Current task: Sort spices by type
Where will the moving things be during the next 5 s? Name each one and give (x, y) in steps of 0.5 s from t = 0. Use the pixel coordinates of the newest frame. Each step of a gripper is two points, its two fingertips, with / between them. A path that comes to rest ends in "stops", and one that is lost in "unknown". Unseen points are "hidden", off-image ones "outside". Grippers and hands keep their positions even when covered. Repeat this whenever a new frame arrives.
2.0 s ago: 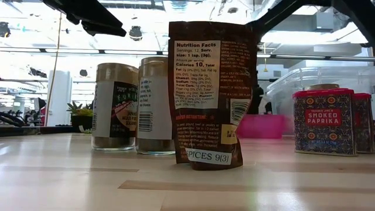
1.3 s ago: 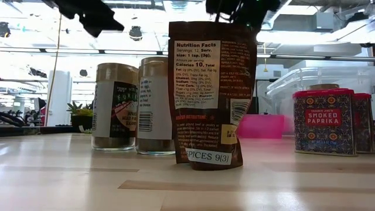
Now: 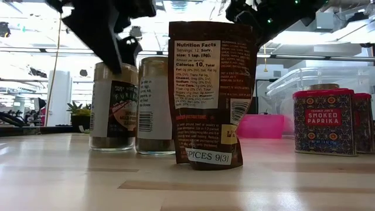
glass seasoning jar with black and white label: (114, 107) (114, 107) (125, 96) (140, 87) (137, 102) (136, 109) (135, 117) stops
robot's left gripper: (137, 87)/(122, 76) (136, 95)/(123, 90) (142, 74)/(136, 74) (144, 74)/(148, 75) (131, 95)/(140, 95) (136, 109)/(144, 109) (139, 95)/(148, 95) (152, 68)/(149, 58) (171, 43)/(157, 21) (178, 72)/(161, 60) (178, 62)/(164, 46)
robot's right gripper: (211, 59)/(213, 65) (211, 59)/(213, 65) (211, 59)/(213, 65) (210, 57)/(212, 62) (209, 55)/(211, 61) (206, 52)/(209, 58) (206, 52)/(209, 58) (211, 64)/(214, 68) (210, 62)/(213, 67) (218, 75)/(221, 78) (216, 74)/(220, 76)

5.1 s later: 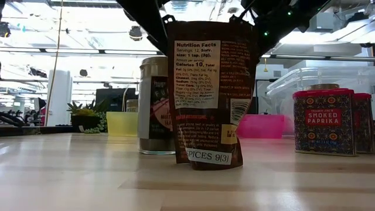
glass seasoning jar with black and white label: (162, 106) (162, 106) (165, 106) (165, 100) (156, 71) (138, 86) (131, 98) (127, 107) (124, 115) stops
robot's left gripper: (177, 63)/(163, 43) (178, 68)/(167, 47) (172, 95)/(161, 86) (173, 99)/(167, 95) (159, 59)/(160, 58) (134, 80)/(139, 83) (128, 95)/(134, 95) (125, 99)/(134, 99) (152, 68)/(153, 63) (155, 38)/(148, 25) (154, 39)/(146, 27)
robot's right gripper: (216, 74)/(220, 76) (216, 73)/(219, 76) (215, 71)/(218, 74) (215, 71)/(218, 74) (215, 71)/(218, 74) (215, 70)/(217, 73) (214, 68)/(217, 72) (214, 67)/(216, 71) (225, 73)/(226, 76) (290, 67)/(284, 74) (363, 70)/(331, 66)

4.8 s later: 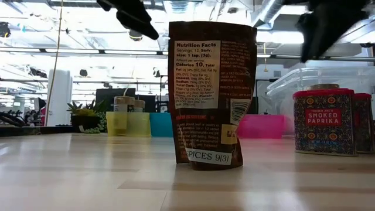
glass seasoning jar with black and white label: (323, 114) (323, 114) (323, 114) (306, 114) (296, 115) (291, 115) (288, 115) (284, 115) hidden hidden (166, 113)
robot's left gripper: (157, 36)/(150, 23) (155, 40)/(146, 28) (154, 41)/(145, 30) (150, 44)/(141, 34) (149, 45)/(140, 35) (147, 47)/(137, 37) (146, 48)/(136, 38) (132, 52)/(119, 46) (143, 58)/(136, 56) (130, 55)/(127, 52) (126, 60)/(123, 55)
robot's right gripper: (321, 60)/(305, 62) (367, 79)/(331, 72) (347, 91)/(308, 83) (328, 99)/(290, 89) (296, 85)/(270, 75) (295, 91)/(277, 89) (298, 100)/(282, 98) (277, 100)/(268, 100) (227, 64)/(226, 69) (189, 85)/(186, 87) (180, 92)/(176, 92)

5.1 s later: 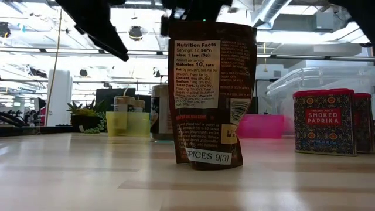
glass seasoning jar with black and white label: (166, 113) (166, 113) (166, 113) (166, 113) (162, 106) (156, 82) (149, 81) (142, 99) (139, 116) stops
robot's left gripper: (129, 59)/(128, 54) (154, 74)/(155, 69) (175, 76)/(178, 69) (170, 104)/(171, 102) (174, 106)/(174, 105) (165, 74)/(166, 71) (153, 78)/(158, 79) (143, 92)/(148, 94) (141, 98)/(149, 100) (164, 72)/(166, 67) (178, 51)/(171, 28)
robot's right gripper: (182, 80)/(178, 82) (209, 46)/(209, 53) (215, 40)/(216, 49) (216, 40)/(216, 51) (216, 40)/(216, 51) (218, 43)/(218, 54) (218, 42)/(218, 53) (217, 40)/(217, 51) (217, 38)/(216, 50) (221, 46)/(220, 57) (225, 60)/(227, 67)

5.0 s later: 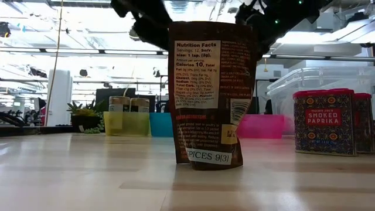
brown seasoning pouch: (211, 94) (211, 94) (210, 96) (201, 79) (187, 56) (182, 78) (178, 104) (176, 115) stops
robot's left gripper: (178, 51)/(171, 28) (204, 41)/(200, 3) (205, 74)/(204, 66) (194, 51)/(194, 51) (183, 37)/(183, 37) (176, 65)/(176, 65) (175, 98)/(175, 98) (174, 100)/(177, 100) (181, 59)/(184, 58) (170, 20)/(172, 14) (170, 12)/(171, 5)
robot's right gripper: (225, 60)/(227, 67) (225, 67)/(228, 72) (224, 72)/(229, 76) (224, 67)/(228, 73) (225, 53)/(228, 61) (223, 49)/(226, 58) (224, 50)/(226, 58) (223, 49)/(226, 58) (238, 42)/(241, 50) (268, 51)/(266, 64) (304, 83)/(288, 84)

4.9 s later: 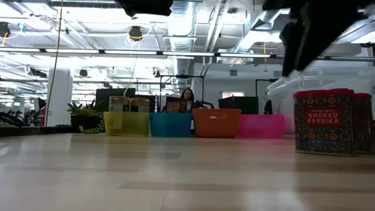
smoked paprika tin with red lid: (325, 123) (325, 123) (325, 123) (325, 123) (289, 102) (253, 81) (216, 60) (216, 80) (216, 101) (216, 122) (216, 122)
robot's left gripper: (170, 12)/(171, 6) (166, 18)/(167, 12) (166, 18)/(167, 13) (165, 20)/(165, 15) (162, 25)/(163, 20) (162, 27)/(163, 24) (153, 59)/(153, 62) (144, 44)/(144, 44) (144, 53)/(145, 55) stops
robot's right gripper: (298, 71)/(283, 76) (308, 91)/(294, 94) (311, 77)/(297, 86) (309, 103)/(297, 109) (319, 108)/(308, 110) (289, 84)/(277, 93) (211, 45)/(211, 52) (202, 60)/(204, 61) (202, 96)/(202, 94) (209, 112)/(208, 111) (208, 87)/(208, 86)

